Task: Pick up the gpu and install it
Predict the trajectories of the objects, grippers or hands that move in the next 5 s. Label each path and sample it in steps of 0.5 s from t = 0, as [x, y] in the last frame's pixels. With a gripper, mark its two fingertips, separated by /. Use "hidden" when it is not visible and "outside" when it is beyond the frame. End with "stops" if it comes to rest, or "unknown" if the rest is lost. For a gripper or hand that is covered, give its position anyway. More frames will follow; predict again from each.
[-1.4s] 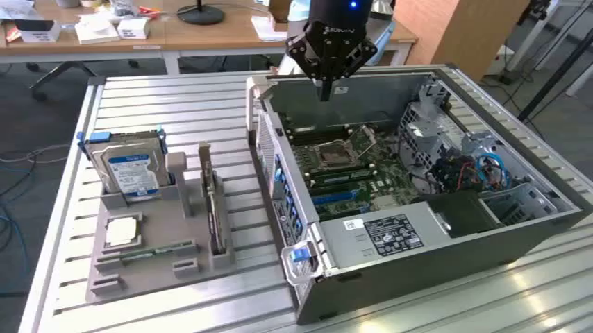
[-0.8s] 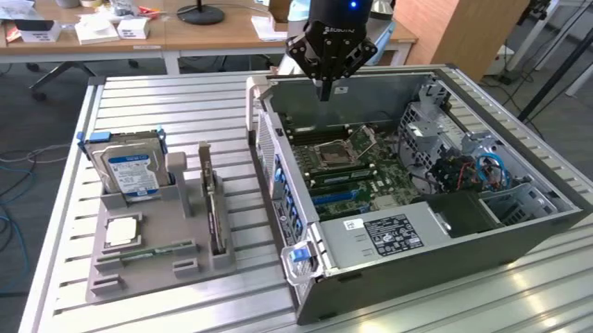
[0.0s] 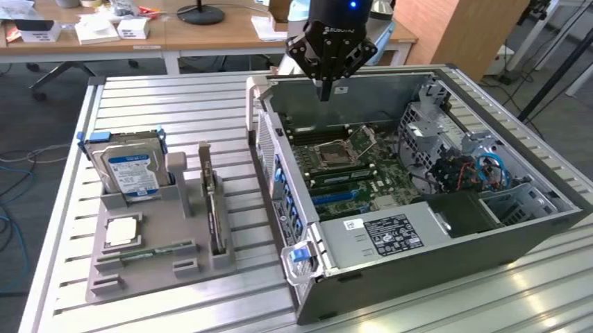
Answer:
gripper: [322, 98]/[322, 98] [317, 99]/[317, 99] [305, 100]/[305, 100] [294, 101]/[294, 101] [281, 103]/[281, 103] [270, 104]/[270, 104] [258, 105]/[258, 105] [244, 107]/[244, 107] [231, 108]/[231, 108] [219, 110]/[219, 110] [210, 111]/[210, 111]

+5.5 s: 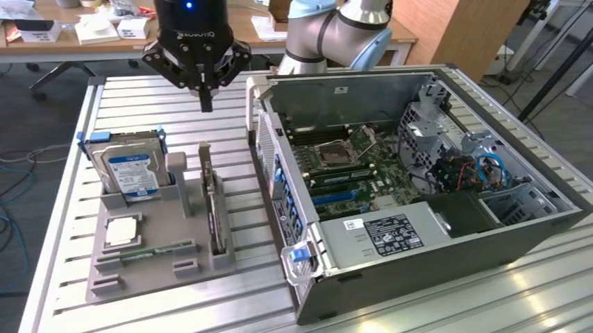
gripper: [208, 111]/[208, 111] [204, 112]/[204, 112] [204, 112]/[204, 113] [204, 119]/[204, 119] [203, 126]/[203, 126] [203, 130]/[203, 130] [203, 130]/[203, 130] [203, 130]/[203, 130] [205, 129]/[201, 130] [213, 129]/[193, 130] [215, 129]/[191, 131]

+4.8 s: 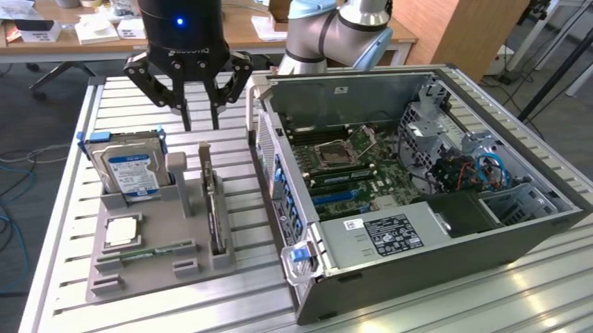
gripper: [215, 128]/[191, 130] [216, 131]/[191, 133] [216, 136]/[193, 138] [217, 141]/[193, 143] [217, 146]/[194, 148] [218, 150]/[195, 153] [219, 155]/[196, 157] [219, 159]/[197, 161] [220, 163]/[198, 166] [220, 167]/[198, 170] [220, 169]/[199, 171]

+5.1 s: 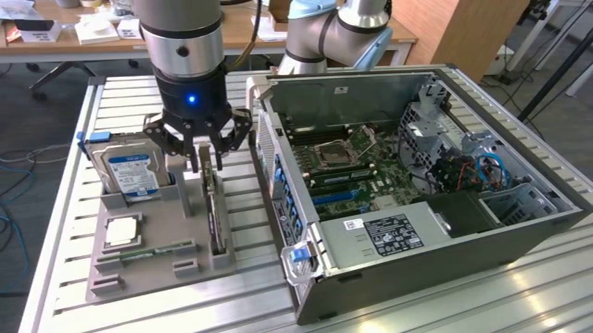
gripper: [220, 169]/[199, 171] [221, 173]/[199, 175] [221, 178]/[199, 180] [221, 180]/[199, 182] [222, 184]/[200, 187] [222, 189]/[201, 191] [223, 193]/[202, 196] [223, 197]/[202, 199] [223, 199]/[203, 201] stops

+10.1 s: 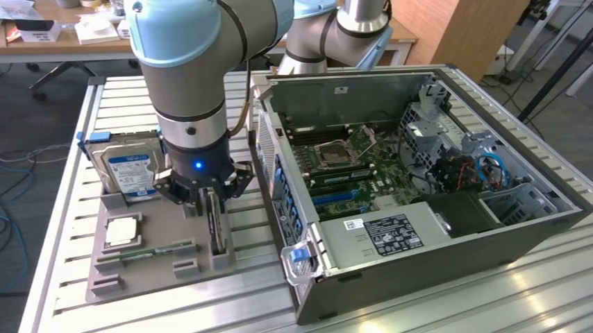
graphics card: [212, 203] [212, 203] [211, 203] [210, 203] [210, 203] [210, 202] [210, 198] [209, 194] [208, 189] [208, 183] [206, 174]
gripper: [224, 212]/[204, 215] [224, 212]/[205, 215] [220, 213]/[209, 214] [219, 213]/[209, 214] [219, 213]/[209, 214] [219, 212]/[209, 213] [219, 207]/[208, 209] [218, 202]/[207, 204] [217, 198]/[206, 200] [216, 191]/[205, 193] [214, 181]/[203, 183]

